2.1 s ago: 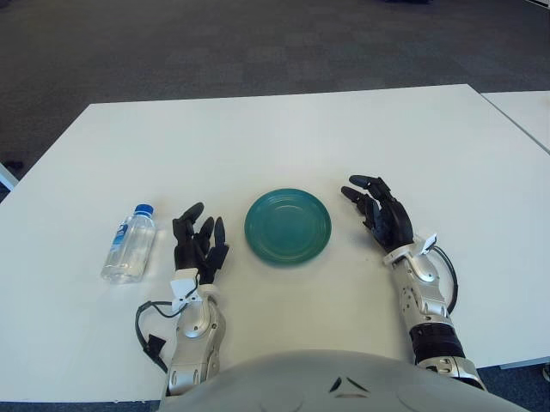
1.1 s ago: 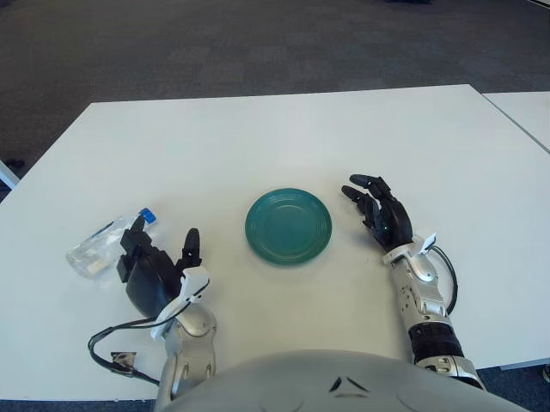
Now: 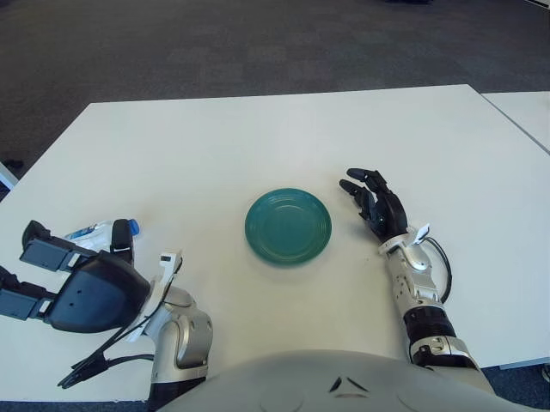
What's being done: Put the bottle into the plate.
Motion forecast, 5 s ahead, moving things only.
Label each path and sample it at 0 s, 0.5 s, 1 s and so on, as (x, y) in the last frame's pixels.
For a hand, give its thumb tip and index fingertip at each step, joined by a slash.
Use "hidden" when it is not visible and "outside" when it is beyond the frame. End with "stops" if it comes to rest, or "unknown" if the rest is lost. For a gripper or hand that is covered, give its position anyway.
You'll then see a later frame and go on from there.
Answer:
left robot hand: (122, 221)/(34, 223) (147, 221)/(81, 218) (173, 235)/(123, 215) (178, 243)/(134, 217) (181, 247)/(141, 217) (184, 244)/(143, 212) (186, 239)/(142, 204) (187, 234)/(140, 196) (184, 231)/(134, 191) (161, 228)/(105, 192) (133, 237)/(69, 207)
right robot hand: (364, 190)/(348, 172) (363, 187)/(346, 170) (363, 187)/(347, 170) (363, 188)/(347, 170) (363, 187)/(347, 170) (362, 186)/(345, 170) (359, 188)/(341, 174) (357, 191)/(336, 179) (357, 188)/(336, 176) (357, 188)/(336, 176) (361, 188)/(340, 175)

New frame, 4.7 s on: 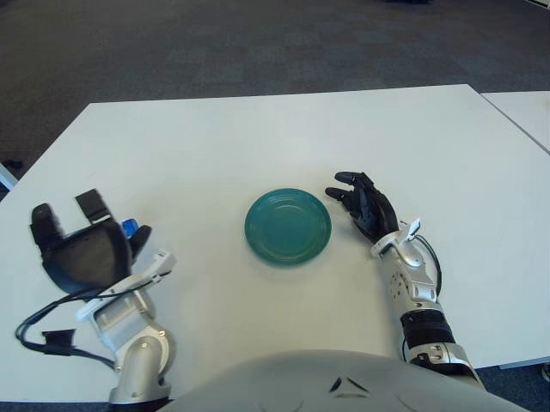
left robot hand: (147, 227)/(87, 194) (124, 243)/(57, 216) (122, 253)/(54, 226) (132, 258)/(68, 227) (137, 255)/(78, 223) (140, 252)/(84, 217) (131, 244)/(76, 209) (123, 237)/(68, 201) (123, 234)/(70, 200) (128, 236)/(80, 202) (134, 237)/(89, 205)
right robot hand: (357, 188)/(336, 176) (364, 187)/(343, 174) (371, 186)/(349, 172) (376, 186)/(353, 169) (378, 187)/(355, 170) (379, 188)/(356, 170) (379, 189)/(355, 172) (379, 190)/(355, 173) (379, 191)/(355, 174) stops

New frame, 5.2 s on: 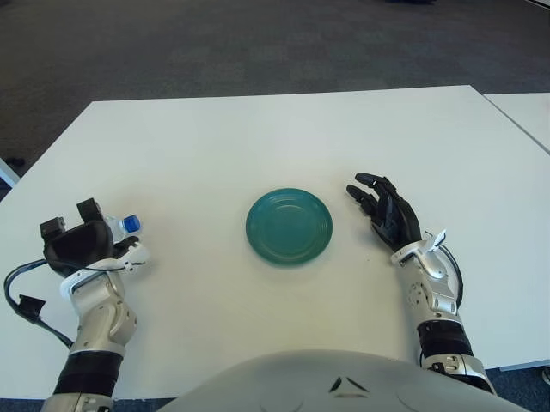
clear plastic bottle with blue cap: (89, 243) (91, 240) (89, 233) (89, 231) (90, 232) (94, 233) (102, 234) (112, 236) (120, 239) (119, 241) (111, 228)
left robot hand: (137, 238)/(94, 205) (145, 234)/(107, 203) (139, 224)/(106, 195) (137, 220)/(112, 194) (138, 219)/(117, 196) (143, 220)/(123, 197) (151, 223)/(133, 199) (160, 228)/(146, 201) (167, 229)/(156, 201) (165, 231)/(155, 203) (162, 220)/(149, 190)

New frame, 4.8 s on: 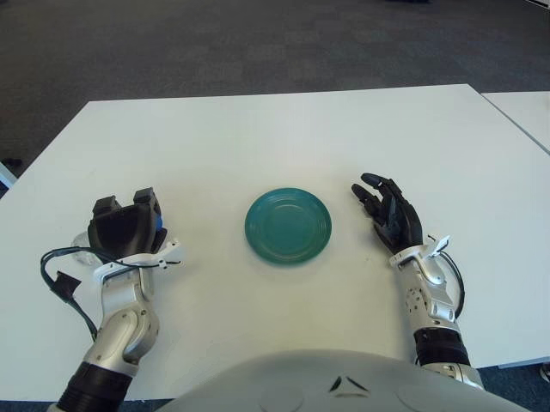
clear plastic bottle with blue cap: (116, 238) (103, 214) (107, 211) (112, 209) (125, 205) (179, 173) (211, 174) (243, 176) (275, 178) (278, 187) (280, 197)
left robot hand: (165, 229)/(153, 199) (157, 207)/(143, 177) (161, 206)/(149, 176) (166, 205)/(155, 176) (177, 203)/(167, 174) (223, 179)/(217, 148) (251, 181)/(247, 150) (278, 184)/(278, 153) (306, 186)/(308, 156) (308, 191)/(311, 161) (311, 197)/(314, 165)
right robot hand: (385, 197)/(363, 176) (383, 195)/(360, 175) (382, 194)/(359, 175) (380, 193)/(357, 174) (379, 194)/(356, 175) (376, 196)/(352, 176) (372, 198)/(349, 177) (369, 200)/(346, 178) (365, 202)/(343, 179) stops

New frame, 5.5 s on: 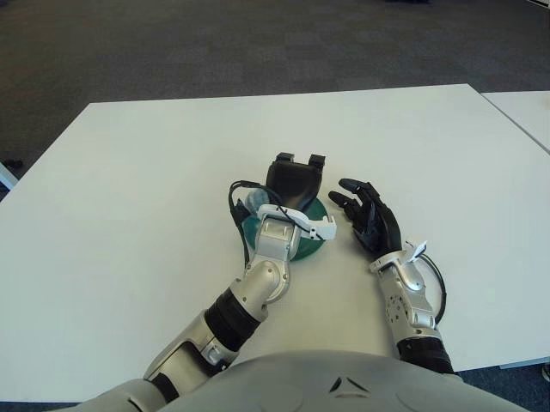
clear plastic bottle with blue cap: (283, 207) (284, 207) (285, 207) (286, 208) (290, 212) (290, 215) stops
left robot hand: (313, 202)/(317, 170) (318, 199)/(318, 165) (323, 197)/(318, 160) (328, 194)/(319, 155) (340, 191)/(328, 125) (321, 174)/(298, 112) (256, 156)/(239, 131) (227, 167)/(220, 157) (234, 181)/(232, 172) (241, 192)/(238, 184) (248, 203)/(244, 196)
right robot hand: (363, 204)/(340, 182) (363, 205)/(341, 182) (364, 205)/(341, 181) (364, 205)/(342, 181) (364, 205)/(342, 180) (364, 205)/(341, 180) (363, 205)/(341, 180) (364, 193)/(345, 171) (365, 189)/(346, 168) (371, 191)/(350, 170) (376, 194)/(354, 173)

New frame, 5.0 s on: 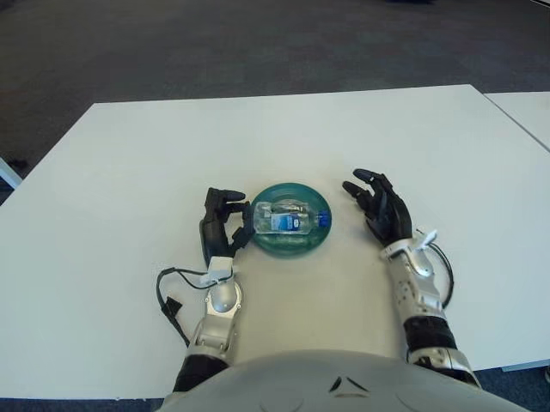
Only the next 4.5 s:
left robot hand: (248, 203)/(244, 196) (239, 207)/(235, 202) (239, 216)/(234, 211) (239, 225)/(234, 219) (236, 225)/(231, 218) (233, 224)/(229, 214) (229, 222)/(227, 209) stops
right robot hand: (376, 194)/(354, 173) (391, 207)/(367, 185) (395, 213)/(370, 190) (394, 213)/(369, 192) (393, 213)/(368, 193) (392, 212)/(367, 194) (391, 211)/(365, 194) (389, 212)/(362, 195) (385, 213)/(359, 197) (382, 215)/(355, 198)

